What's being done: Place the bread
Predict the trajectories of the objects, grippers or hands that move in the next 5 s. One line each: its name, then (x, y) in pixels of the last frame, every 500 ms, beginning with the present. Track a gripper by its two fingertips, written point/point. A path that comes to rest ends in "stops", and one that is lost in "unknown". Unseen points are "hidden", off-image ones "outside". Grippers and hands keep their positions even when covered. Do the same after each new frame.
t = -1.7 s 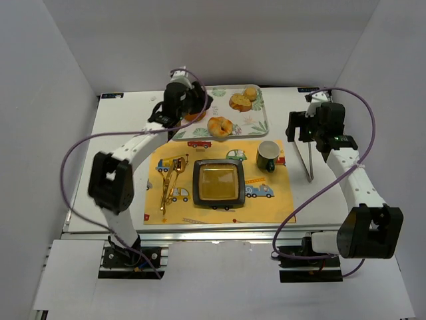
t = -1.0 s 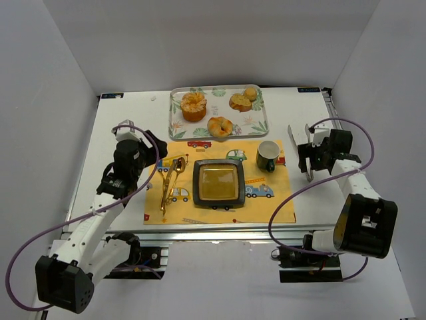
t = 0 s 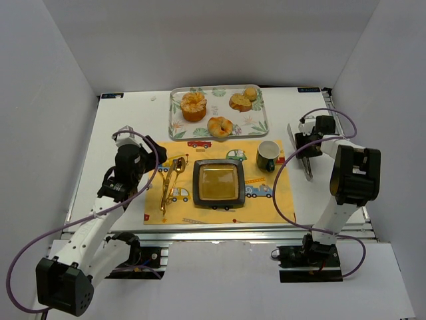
metal tongs: (301, 152) (265, 122) (235, 99) (228, 102) (224, 105) (224, 108) (223, 110) (222, 113) (224, 112) (230, 107) (235, 134)
large round orange bread: (194, 107) (194, 107) (194, 107) (194, 107) (194, 107) (194, 107) (194, 107) (193, 107) (196, 104) (202, 100) (201, 130)
robot's left gripper: (148, 157)/(164, 148) (146, 156)/(163, 147) (145, 154)/(161, 146) (142, 155)/(158, 145) (143, 156)/(159, 146) (144, 156)/(159, 145) (143, 155)/(159, 144) (143, 155)/(158, 144) (141, 155)/(157, 144) (140, 154)/(156, 143) (138, 151)/(154, 140)
robot's right gripper: (298, 156)/(307, 155) (297, 139)/(300, 138) (242, 94)/(247, 93) (226, 103)/(230, 104) (222, 106)/(226, 108) (220, 109)/(226, 111) (222, 113)/(227, 115) (218, 114)/(224, 117) (220, 119)/(220, 119) (226, 109)/(227, 110) (230, 123)/(230, 123)

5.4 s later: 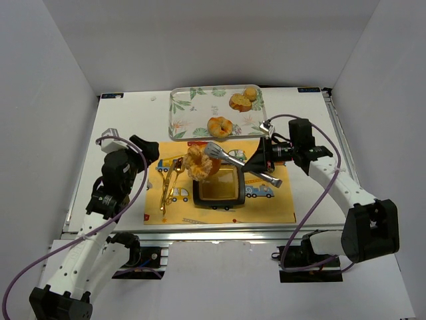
metal tongs: (242, 164) (245, 179) (253, 172) (257, 159) (259, 133) (258, 111) (259, 106) (257, 108) (257, 110) (256, 106) (255, 104)
large round orange bread: (202, 163) (205, 179) (211, 175) (214, 174) stops
robot's left gripper: (140, 152)/(156, 143) (144, 155)/(160, 146) (144, 155)/(160, 146) (145, 155)/(161, 146) (145, 153)/(161, 144) (145, 149)/(161, 140) (149, 148)/(164, 139) stops
robot's right gripper: (241, 169)/(241, 169) (243, 183)/(244, 184) (250, 175)/(252, 177) (254, 169)/(257, 170) (257, 131)/(258, 131) (259, 108)/(261, 107) (257, 112)/(261, 108) (254, 115)/(260, 110) (255, 115)/(260, 110) (254, 110)/(259, 105) (254, 108)/(259, 102)

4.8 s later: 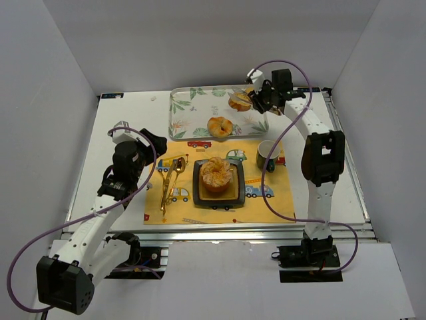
metal tongs: (255, 102) (256, 107) (257, 108) (258, 111) (264, 105) (262, 120) (259, 151) (257, 176) (256, 174) (284, 141) (313, 142)
bread slice: (240, 101) (240, 101) (241, 101) (240, 100) (244, 92) (234, 108) (226, 142) (223, 169) stops
robot's left gripper: (149, 147)/(165, 138) (149, 147)/(165, 138) (150, 148)/(165, 139) (149, 148)/(165, 139) (149, 147)/(164, 138) (148, 146)/(163, 137) (148, 146)/(163, 137) (148, 149)/(163, 140) (148, 148)/(163, 139) (165, 143)/(165, 143) (175, 155)/(183, 152)
robot's right gripper: (254, 107)/(259, 101) (254, 113)/(259, 107) (257, 113)/(261, 109) (260, 115)/(261, 114) (263, 109)/(265, 108) (260, 121)/(262, 120) (257, 175)/(257, 173) (257, 182)/(258, 177) (257, 180)/(258, 175) (279, 140)/(279, 140) (307, 160)/(315, 161)

